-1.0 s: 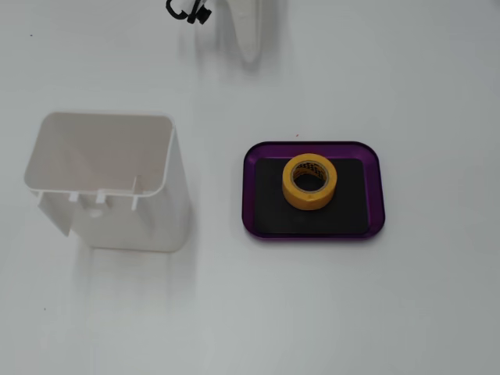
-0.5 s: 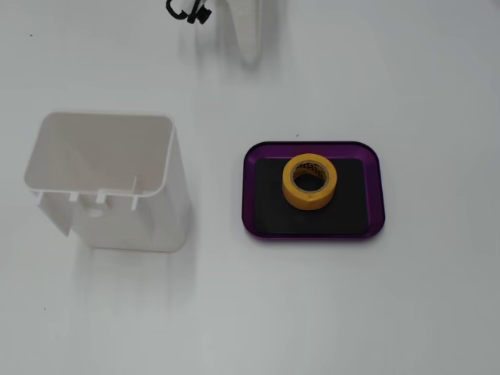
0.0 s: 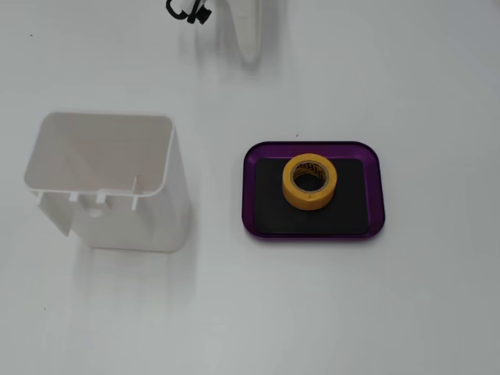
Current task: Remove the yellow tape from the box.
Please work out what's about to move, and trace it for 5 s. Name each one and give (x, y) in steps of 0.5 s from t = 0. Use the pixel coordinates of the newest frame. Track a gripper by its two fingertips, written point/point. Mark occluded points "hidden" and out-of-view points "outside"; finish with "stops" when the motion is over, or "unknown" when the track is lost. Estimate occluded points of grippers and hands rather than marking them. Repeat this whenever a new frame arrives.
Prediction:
yellow tape roll: (309, 181) (309, 181) (309, 181) (309, 181) (309, 181) (309, 181) (306, 179) (309, 153) (316, 110) (301, 52) (279, 72)
white robot gripper: (250, 61)/(249, 58) (254, 40)/(253, 37) (288, 72)/(281, 60) (331, 142)/(316, 118) (312, 171)/(302, 149) (306, 174)/(299, 156) (303, 174)/(299, 161) (306, 149)/(302, 137) (312, 107)/(308, 94) (298, 49)/(296, 40) (277, 72)/(276, 63)

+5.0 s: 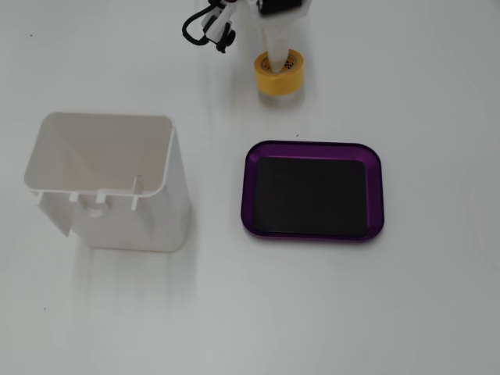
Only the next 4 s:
yellow tape roll: (279, 72) (280, 81) (280, 90) stops
white robot gripper: (277, 72)/(276, 63) outside outside outside outside (269, 58)/(268, 55) (265, 57)/(264, 54) (261, 57)/(260, 54) (259, 57)/(258, 54)

